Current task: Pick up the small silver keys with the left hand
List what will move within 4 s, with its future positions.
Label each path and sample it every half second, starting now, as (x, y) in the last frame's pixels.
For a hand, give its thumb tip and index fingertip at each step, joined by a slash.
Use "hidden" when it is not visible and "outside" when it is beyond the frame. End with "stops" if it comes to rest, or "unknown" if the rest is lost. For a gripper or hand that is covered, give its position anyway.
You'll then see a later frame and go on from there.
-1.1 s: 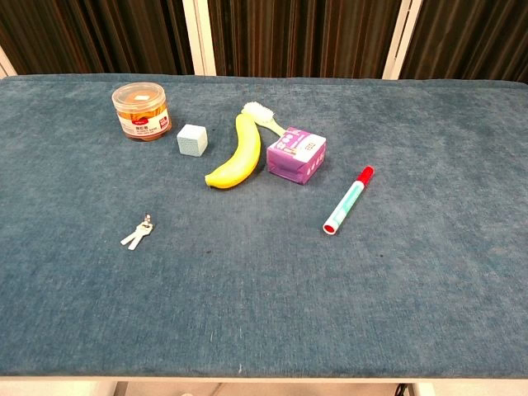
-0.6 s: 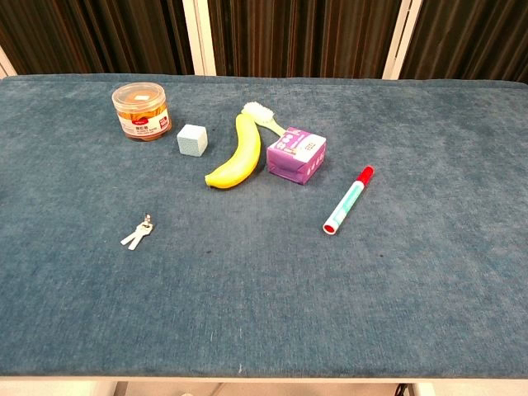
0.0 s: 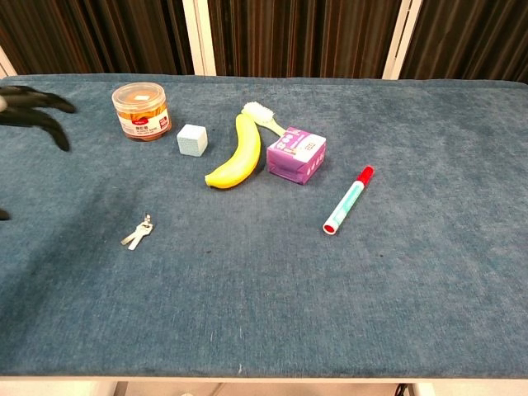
left robot hand: (8, 217)/(67, 149) (93, 224)/(130, 183) (125, 230)/(152, 200) (135, 232)/(156, 209) (138, 232)/(153, 214) (140, 232)/(148, 219) (141, 225)/(145, 221) (139, 219)/(143, 218) (138, 215)/(141, 214)

